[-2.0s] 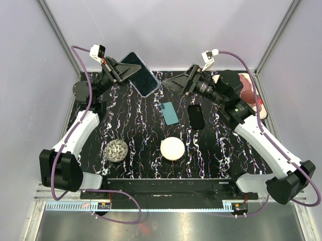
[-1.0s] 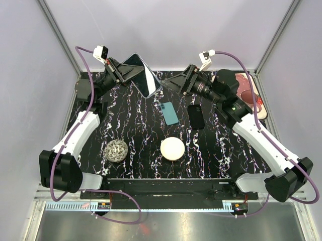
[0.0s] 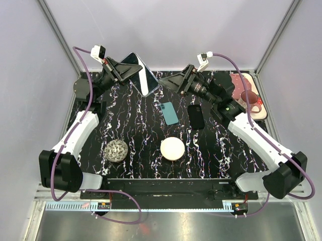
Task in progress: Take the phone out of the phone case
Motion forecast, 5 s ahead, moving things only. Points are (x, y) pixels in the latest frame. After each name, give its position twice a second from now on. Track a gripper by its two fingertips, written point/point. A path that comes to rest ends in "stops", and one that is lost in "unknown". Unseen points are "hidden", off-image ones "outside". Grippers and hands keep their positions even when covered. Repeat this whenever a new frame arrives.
blue phone: (140, 74) (139, 74) (138, 73) (137, 72) (135, 72) (134, 72) (135, 72) (140, 75) (148, 81) (160, 81) (188, 83)
clear phone case: (140, 74) (139, 74) (138, 73) (137, 72) (135, 72) (134, 72) (135, 72) (140, 75) (148, 81) (160, 81) (189, 83)
robot's left gripper: (142, 66)/(141, 65) (141, 65)/(140, 65) (140, 64)/(139, 64) (139, 65)/(139, 64) (137, 63)/(136, 62) (142, 65)/(142, 65) (141, 63)/(140, 63) (143, 66)/(142, 65) (154, 77)/(147, 67) (157, 83)/(153, 73) (154, 85)/(150, 75)
robot's right gripper: (159, 80)/(164, 83) (158, 79)/(161, 83) (157, 78)/(158, 83) (156, 79)/(156, 85) (151, 77)/(154, 81) (143, 87)/(145, 90) (142, 85)/(141, 86) (146, 85)/(146, 85) (156, 91)/(156, 91) (171, 87)/(171, 87) (193, 89)/(193, 89)

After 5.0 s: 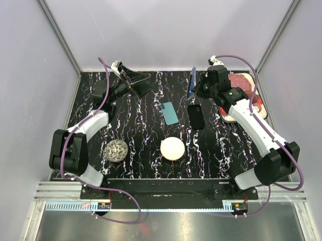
blue phone: (191, 83) (189, 97) (184, 109) (183, 109) (182, 109) (182, 109) (182, 109) (181, 109) (178, 100) (176, 101) (175, 101)
clear phone case: (192, 83) (189, 97) (184, 109) (184, 109) (183, 109) (183, 109) (182, 109) (182, 109) (178, 100) (177, 101) (176, 101)
robot's left gripper: (154, 85)/(150, 75) (153, 86)/(150, 76) (156, 89)/(154, 79) (157, 91)/(156, 81) (158, 92)/(157, 82) (160, 97)/(161, 87) (169, 109)/(178, 103) (166, 113)/(178, 110) (162, 113)/(175, 114) (164, 110)/(177, 113) (160, 108)/(174, 111)
robot's right gripper: (194, 90)/(194, 90) (192, 103)/(192, 103) (187, 113)/(187, 113) (185, 113)/(187, 113) (183, 113)/(185, 113) (182, 114)/(184, 114) (182, 114)/(183, 114) (183, 116)/(184, 116) (178, 109)/(179, 109) (175, 112)/(176, 112) (174, 112)/(175, 112)

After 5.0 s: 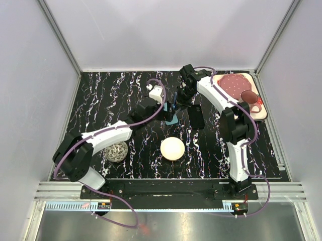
blue phone: (175, 101) (175, 101) (176, 101) (177, 103) (177, 103) hidden hidden (172, 108) (149, 102) (129, 97) (138, 107)
clear phone case: (176, 101) (176, 101) (176, 101) (178, 103) (178, 103) hidden hidden (178, 108) (178, 113) (171, 105) (158, 91)
robot's left gripper: (160, 108)/(174, 111) (163, 108)/(173, 111) (162, 108)/(172, 111) (167, 109)/(172, 111) (168, 111)/(173, 112) (166, 109)/(173, 111) (168, 108)/(171, 109) (166, 108)/(166, 108) (150, 99)/(151, 99) (127, 94)/(127, 94) (129, 105)/(130, 104)
robot's right gripper: (174, 112)/(175, 112) (173, 111)/(174, 111) (172, 110)/(173, 110) (173, 111)/(175, 111) (174, 112)/(175, 112) (173, 115)/(174, 116) (171, 113)/(172, 113) (172, 116)/(174, 116) (179, 130)/(180, 131) (172, 113)/(173, 113) (154, 97)/(155, 97)

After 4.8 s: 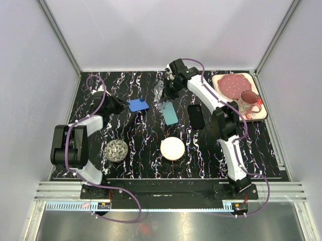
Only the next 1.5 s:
blue phone: (136, 105) (140, 110) stops
clear phone case: (160, 94) (155, 88) (161, 95) (161, 95)
robot's left gripper: (128, 103)/(128, 103) (124, 116)/(133, 107) (113, 111)/(124, 103) (107, 113)/(120, 105)
robot's right gripper: (160, 102)/(161, 102) (152, 92)/(154, 93) (154, 77)/(165, 84) (184, 81)/(199, 86)

